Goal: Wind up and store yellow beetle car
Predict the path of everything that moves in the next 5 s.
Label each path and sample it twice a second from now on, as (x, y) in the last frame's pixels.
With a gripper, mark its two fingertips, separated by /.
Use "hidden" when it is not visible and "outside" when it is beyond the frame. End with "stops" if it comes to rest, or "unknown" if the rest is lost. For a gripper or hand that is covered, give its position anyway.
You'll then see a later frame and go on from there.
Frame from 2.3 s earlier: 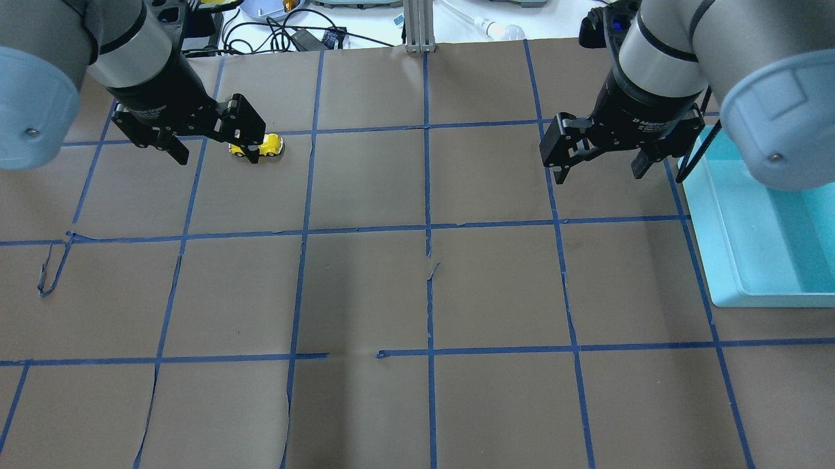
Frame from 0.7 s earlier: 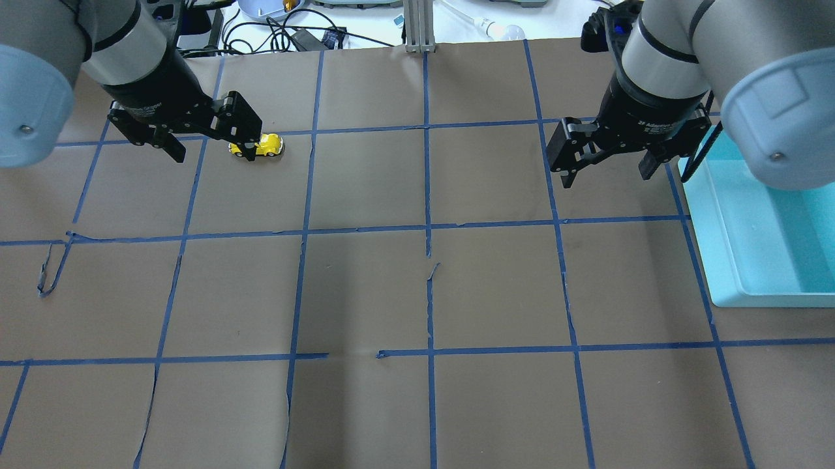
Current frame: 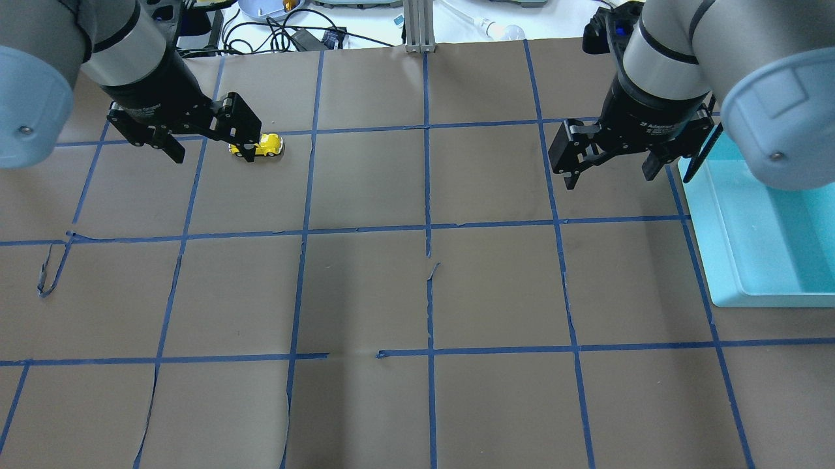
robot's left gripper: (187, 158)/(250, 156) (187, 158)/(250, 156) (189, 148)/(249, 154) (215, 127)/(249, 157) (235, 107)/(248, 142) (249, 100)/(251, 133) (254, 119)/(250, 150) (257, 125)/(250, 156) (258, 131)/(253, 154) stops

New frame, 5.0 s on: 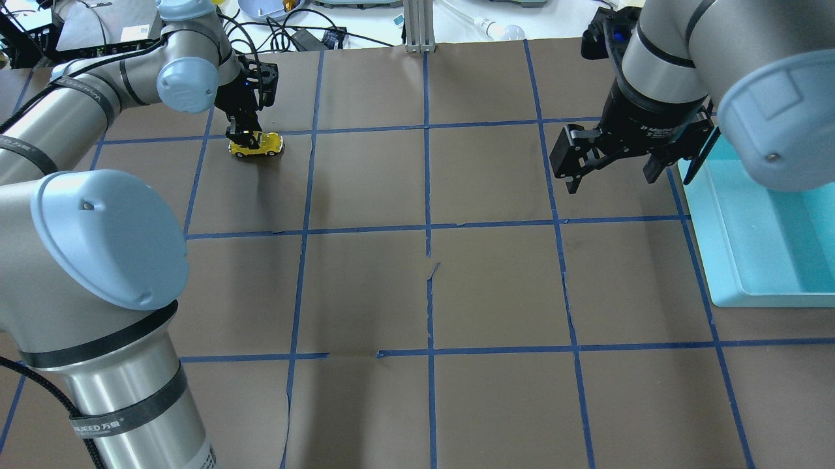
yellow beetle toy car: (256, 145) (255, 146) (250, 148) (239, 149) (229, 151) (218, 153) (209, 154) (204, 154) (199, 154) (195, 154) (266, 153)
robot's left gripper: (258, 135)/(256, 148) (258, 136)/(256, 149) (254, 137)/(251, 150) (241, 138)/(238, 151) (232, 141)/(228, 154) (221, 142)/(217, 156) (212, 144)/(208, 157) (203, 146)/(199, 160) (195, 146)/(190, 160) (195, 144)/(188, 163) (193, 133)/(182, 165)
robot's right gripper: (574, 186)/(645, 177) (573, 187)/(644, 178) (572, 188)/(644, 178) (572, 186)/(644, 177) (572, 184)/(644, 175) (572, 183)/(644, 174) (569, 182)/(640, 172) (570, 173)/(640, 165) (581, 161)/(653, 152) (581, 154)/(653, 146) (583, 167)/(654, 160)

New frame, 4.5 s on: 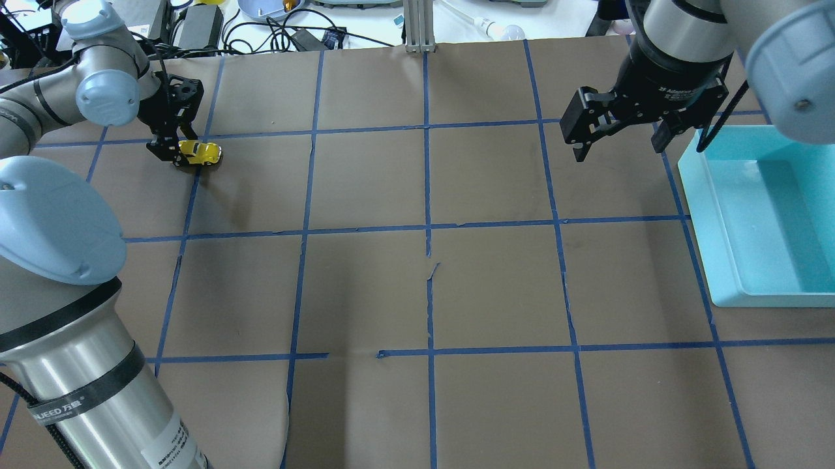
yellow beetle toy car: (194, 154) (274, 153) (421, 152) (575, 151) (629, 149) (669, 147) stops
robot's left gripper: (194, 143)/(187, 163) (193, 133)/(182, 165) (193, 133)/(182, 165) (193, 133)/(182, 165) (193, 133)/(182, 165) (192, 132)/(182, 164) (194, 112)/(197, 144) (210, 92)/(236, 120) (203, 115)/(247, 131) (186, 130)/(242, 133) (182, 139)/(240, 139)
robot's right gripper: (581, 155)/(653, 147) (583, 168)/(654, 160) (582, 176)/(652, 168) (582, 178)/(652, 170) (585, 178)/(655, 171) (592, 177)/(662, 170) (614, 161)/(677, 154) (625, 142)/(676, 120) (638, 143)/(669, 106) (649, 152)/(666, 111) (653, 155)/(663, 114)

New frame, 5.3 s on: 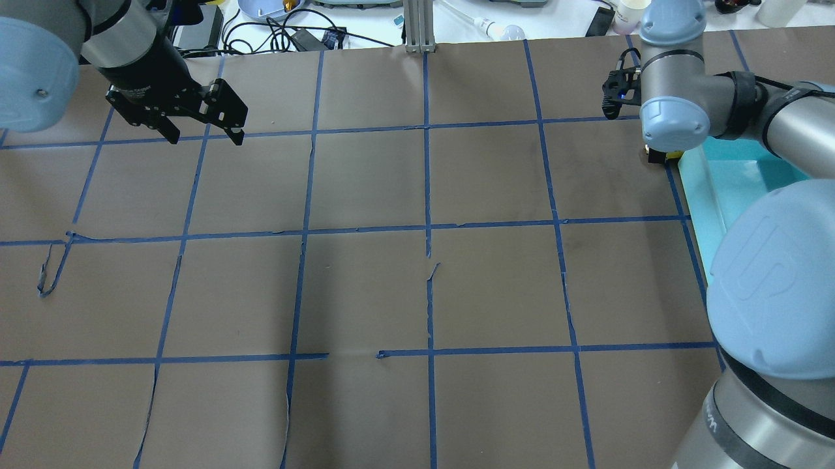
yellow beetle toy car: (673, 147) (673, 147) (673, 147) (673, 147) (673, 147) (677, 147) (693, 134) (711, 120) (731, 108) (788, 170) (781, 203)
robot's right gripper: (661, 159)/(670, 119) (666, 166)/(673, 128) (667, 164)/(672, 127) (665, 165)/(669, 127) (664, 166)/(668, 130) (667, 157)/(670, 137) (659, 141)/(662, 121) (667, 98)/(668, 76) (724, 118)/(723, 96) (780, 178)/(780, 158) (768, 210)/(768, 190)

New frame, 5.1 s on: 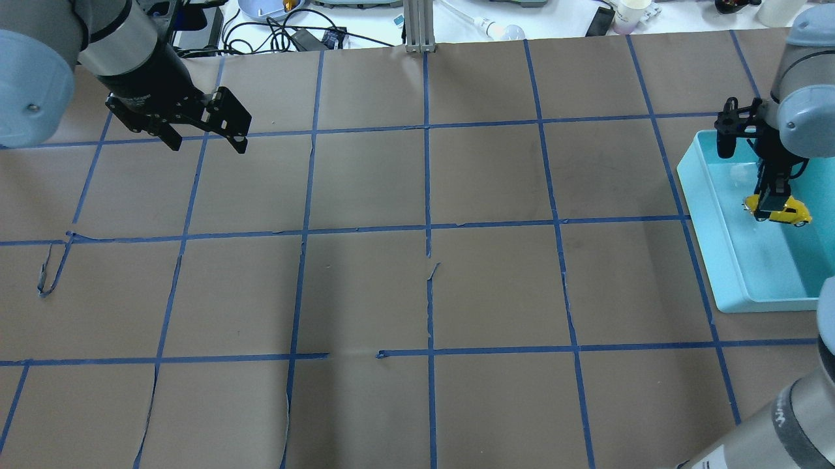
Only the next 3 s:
yellow beetle toy car: (778, 210) (758, 222) (749, 220) stops
robot's right gripper: (766, 214)/(765, 194) (762, 219)/(761, 198) (767, 208)/(768, 171) (764, 188)/(785, 150) (707, 174)/(765, 166) (656, 151)/(729, 157) (607, 156)/(683, 162)

